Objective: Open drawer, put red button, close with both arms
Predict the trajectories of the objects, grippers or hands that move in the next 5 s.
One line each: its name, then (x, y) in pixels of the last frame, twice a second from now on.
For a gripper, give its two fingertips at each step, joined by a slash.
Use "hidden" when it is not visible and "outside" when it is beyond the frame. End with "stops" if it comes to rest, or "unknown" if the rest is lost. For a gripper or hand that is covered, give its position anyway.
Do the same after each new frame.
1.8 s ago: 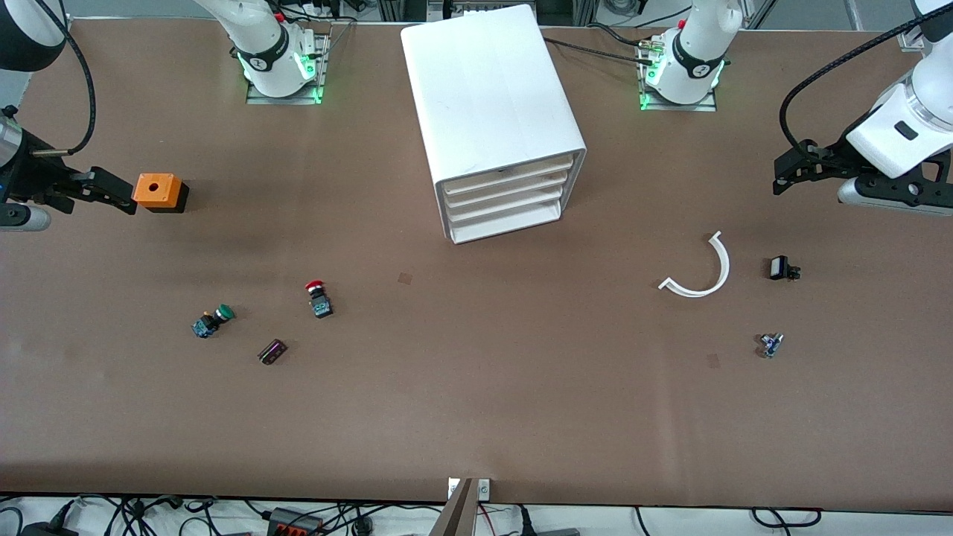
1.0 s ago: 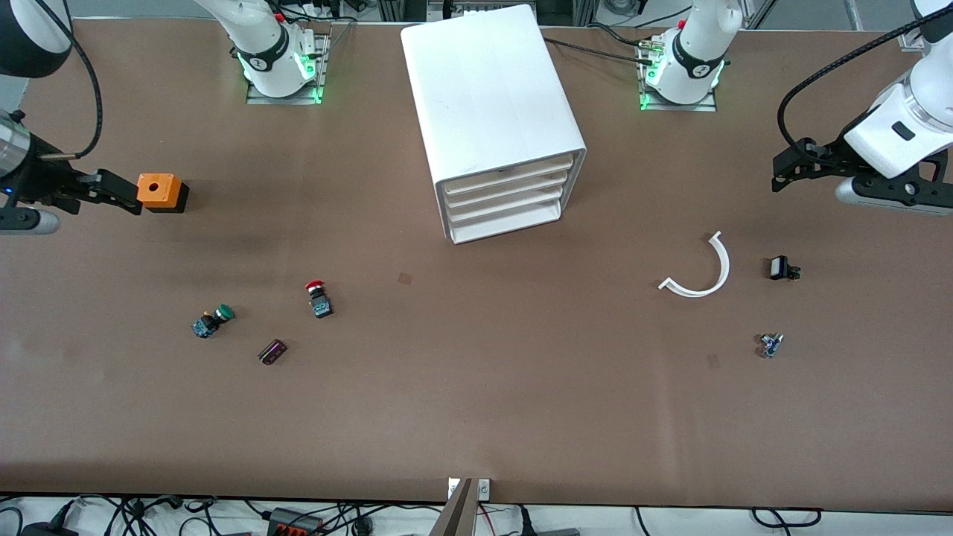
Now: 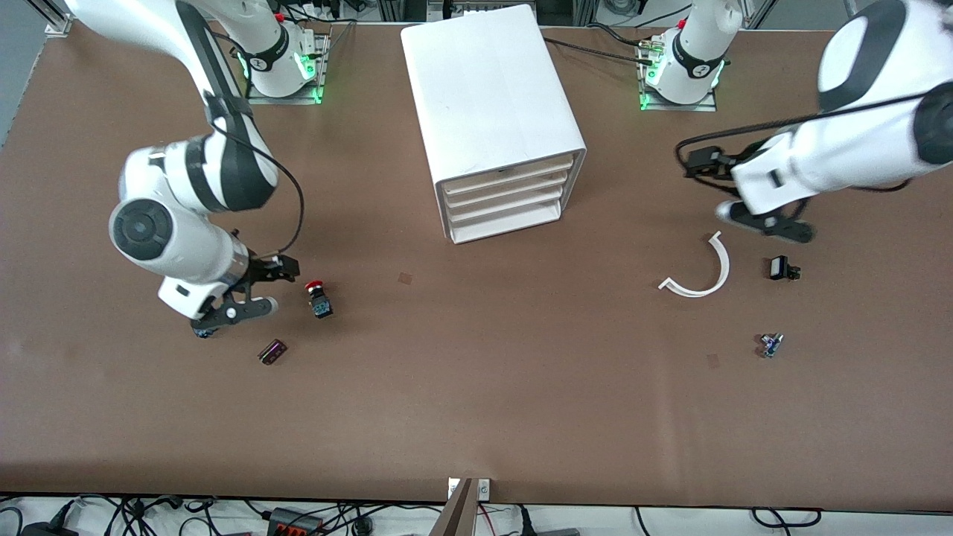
white plastic drawer: (505, 185) (505, 185) (505, 185) (505, 185) (505, 185) (505, 186) (510, 204) (514, 220) stops
robot's left gripper: (690, 172)/(738, 188) (606, 186)/(641, 208) (549, 209)/(575, 232) (537, 193)/(553, 211) (532, 179)/(542, 194) (534, 182)/(536, 187) (543, 222)/(545, 226) (551, 247)/(558, 261) (582, 233)/(608, 253) (645, 252)/(688, 269) (654, 280)/(698, 295)
robot's right gripper: (242, 287)/(288, 277) (292, 307)/(332, 295) (302, 314)/(338, 298) (303, 312)/(339, 296) (314, 304)/(329, 297) (310, 332)/(327, 324) (334, 339)/(352, 328) (386, 333)/(404, 322) (468, 283)/(486, 272) (490, 244)/(507, 235) (496, 241)/(512, 232)

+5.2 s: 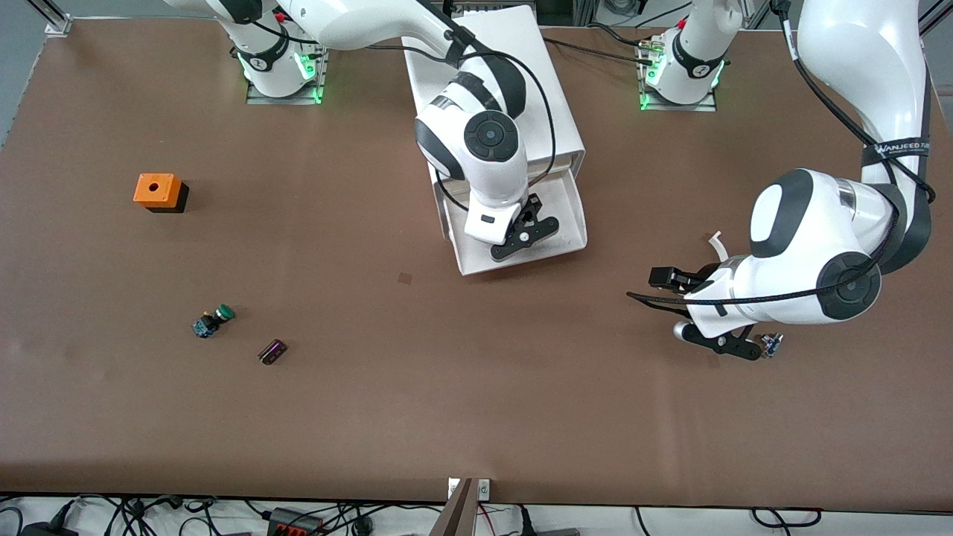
red push button: hidden hidden (517, 228) (517, 227) (515, 221) (513, 213) (508, 196) (503, 180) stops
white plastic drawer: (514, 220) (514, 220) (514, 220) (514, 220) (512, 214) (510, 207) (507, 195) (505, 185) stops
robot's left gripper: (653, 281)/(697, 295) (653, 282)/(698, 295) (651, 290)/(697, 299) (584, 313)/(629, 312) (526, 296)/(566, 292) (510, 249)/(550, 243) (504, 220)/(544, 216) (502, 206)/(542, 203) (524, 216)/(565, 210) (641, 242)/(690, 240) (737, 210)/(791, 218)
robot's right gripper: (499, 239)/(516, 230) (500, 238)/(530, 224) (417, 268)/(467, 260) (254, 304)/(309, 300) (185, 306)/(240, 308) (77, 270)/(135, 272) (66, 245)/(124, 247) (80, 218)/(136, 219) stops

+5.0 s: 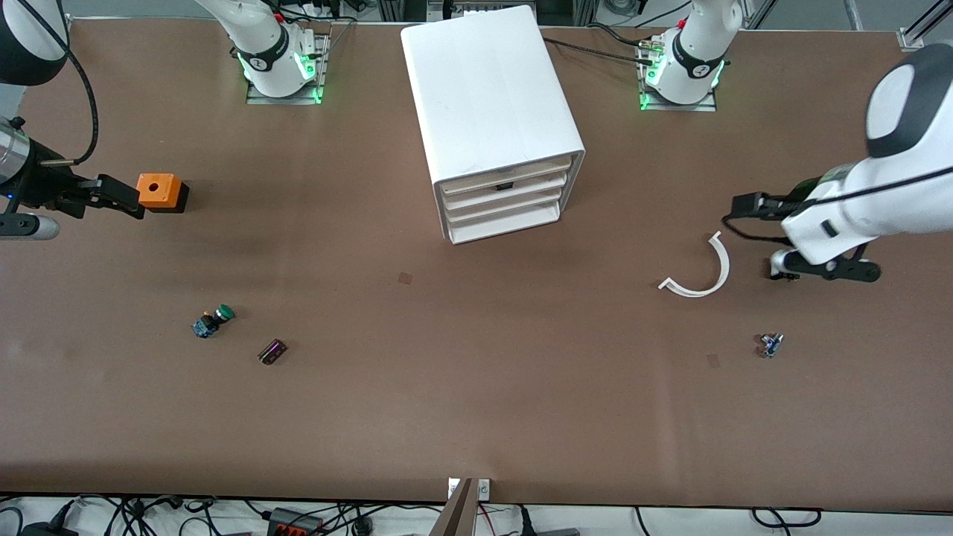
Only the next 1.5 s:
robot's left gripper: (736, 211)/(789, 218) (787, 171)/(845, 185) (776, 193)/(831, 207) (789, 187)/(847, 196)

